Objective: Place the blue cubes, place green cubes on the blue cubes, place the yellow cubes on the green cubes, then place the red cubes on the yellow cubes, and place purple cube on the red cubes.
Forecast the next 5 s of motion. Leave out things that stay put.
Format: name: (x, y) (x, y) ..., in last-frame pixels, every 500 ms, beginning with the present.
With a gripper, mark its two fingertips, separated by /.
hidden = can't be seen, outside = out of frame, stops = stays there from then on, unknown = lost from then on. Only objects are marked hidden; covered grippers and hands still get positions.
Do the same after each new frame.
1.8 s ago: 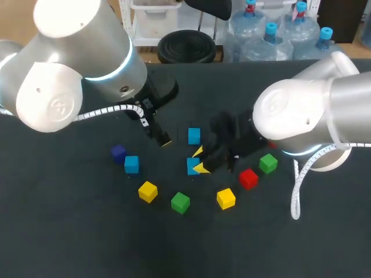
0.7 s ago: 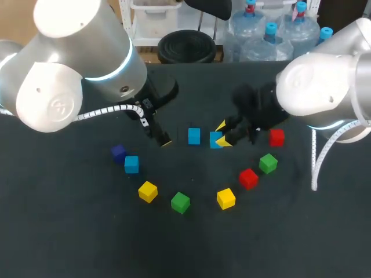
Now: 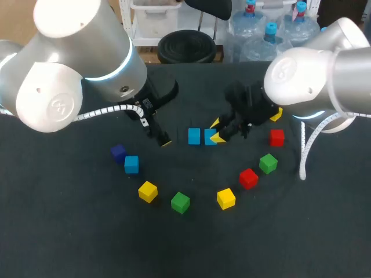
robot's right gripper: (213, 139)/(213, 131) (213, 138)/(213, 129) (213, 138)/(213, 130) (212, 138)/(212, 130) (213, 138)/(213, 130) (213, 138)/(213, 130) (214, 140)/(214, 131) (214, 146)/(213, 123) (221, 132)/(221, 110) (246, 128)/(245, 105) (257, 127)/(253, 104)

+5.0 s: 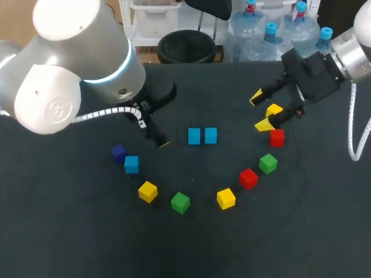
blue cube: (132, 164) (132, 164) (132, 164) (132, 164) (132, 164) (132, 164) (132, 165) (132, 166) (136, 155) (150, 142) (164, 136)
robot's left gripper: (151, 114)/(164, 142) (137, 125)/(144, 156) (132, 137)/(134, 168) (130, 145)/(131, 173) (131, 153)/(132, 173) (132, 154)/(133, 175) (133, 156)/(133, 171) (133, 159)/(133, 169) (137, 149)/(137, 159) (152, 134)/(152, 144) (167, 128)/(167, 137)

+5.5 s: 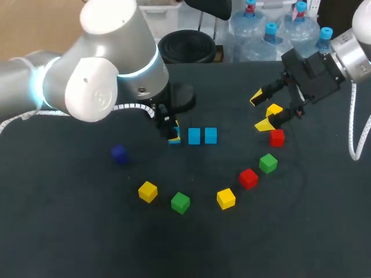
robot's left gripper: (175, 129)/(176, 138) (178, 128)/(178, 137) (178, 130)/(179, 139) (179, 130)/(179, 139) (180, 130)/(180, 139) (178, 129)/(178, 138) (180, 130)/(180, 139) (180, 130)/(180, 139) (179, 130)/(179, 140) (179, 119)/(180, 145) (174, 102)/(178, 130)

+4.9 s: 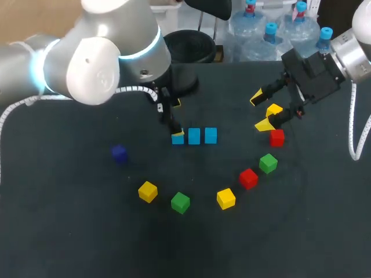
robot's left gripper: (177, 105)/(179, 132) (161, 96)/(167, 125) (144, 93)/(153, 125) stops
robot's right gripper: (257, 127)/(253, 104) (257, 127)/(253, 104) (257, 127)/(253, 104) (257, 127)/(253, 104) (270, 136)/(259, 108) (288, 148)/(268, 120) (284, 155)/(261, 129) (286, 165)/(263, 138) (284, 173)/(260, 146) stops

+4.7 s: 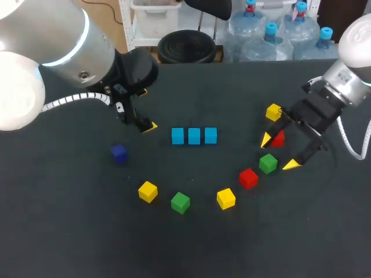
green cube: (268, 163) (268, 163) (269, 164) (266, 159) (256, 145) (234, 133) (216, 130) (212, 128) (207, 127) (204, 126) (203, 127)
robot's right gripper: (282, 168)/(264, 148) (280, 169)/(263, 151) (275, 168)/(263, 156) (272, 166)/(264, 157) (261, 146)/(255, 136) (236, 134)/(233, 124) (215, 131)/(214, 122) (204, 128)/(204, 119) stops

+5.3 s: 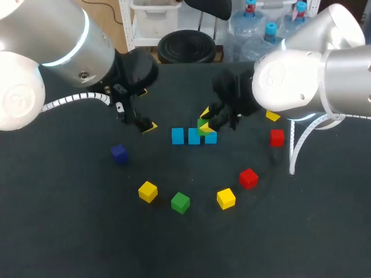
robot's left gripper: (142, 94)/(151, 126) (142, 94)/(151, 126) (142, 94)/(151, 126) (142, 94)/(151, 126) (142, 94)/(151, 126) (142, 94)/(151, 126) (142, 94)/(151, 126) (142, 94)/(151, 126) (142, 94)/(151, 126) (148, 94)/(153, 128) (158, 116)/(145, 152)
robot's right gripper: (203, 129)/(204, 120) (203, 128)/(203, 120) (202, 129)/(202, 120) (202, 129)/(202, 120) (202, 129)/(203, 120) (203, 129)/(203, 119) (202, 132)/(202, 115) (211, 122)/(213, 97) (237, 122)/(239, 98) (250, 128)/(250, 102) (250, 127)/(250, 102)

